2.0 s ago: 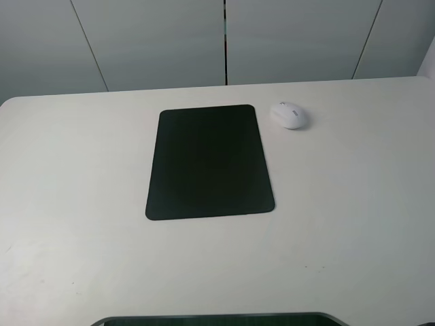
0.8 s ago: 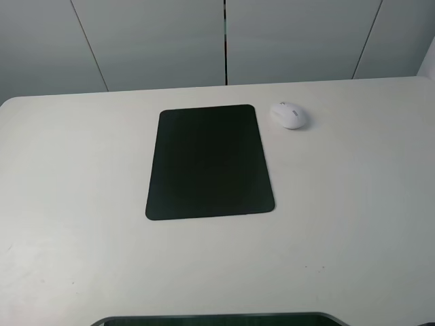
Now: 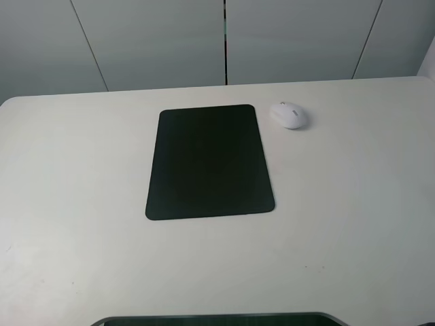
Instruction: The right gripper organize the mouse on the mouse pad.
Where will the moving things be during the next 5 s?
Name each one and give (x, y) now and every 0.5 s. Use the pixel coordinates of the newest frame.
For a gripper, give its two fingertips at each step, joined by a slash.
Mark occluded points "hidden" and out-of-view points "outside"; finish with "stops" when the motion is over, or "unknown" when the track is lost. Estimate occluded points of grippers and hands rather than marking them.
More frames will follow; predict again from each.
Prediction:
white computer mouse: (289, 115) (289, 115) (289, 115) (289, 115) (289, 115) (289, 115) (289, 115) (288, 115) (287, 115) (287, 113) (270, 111)
right gripper: outside (377, 76)/(431, 63) (325, 88)/(373, 77) (297, 97)/(339, 86) (278, 105)/(315, 95) (274, 117)/(309, 107) (273, 124)/(307, 114) (276, 124)/(304, 115) (278, 124)/(302, 115) (277, 121)/(302, 113) (258, 120)/(286, 113)

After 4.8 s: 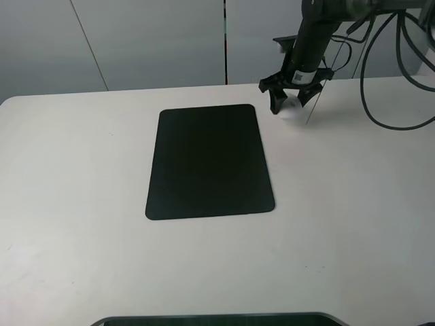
white computer mouse: (286, 106) (253, 117) (219, 127) (203, 137) (203, 145) (205, 150) (206, 152) stops
right gripper: (275, 114)/(302, 107) (240, 125)/(269, 119) (205, 137)/(237, 132) (189, 146)/(220, 142) (188, 153)/(219, 148) (191, 157)/(222, 152) (207, 148)/(243, 144) (235, 130)/(280, 127) (263, 112)/(316, 110) outside outside

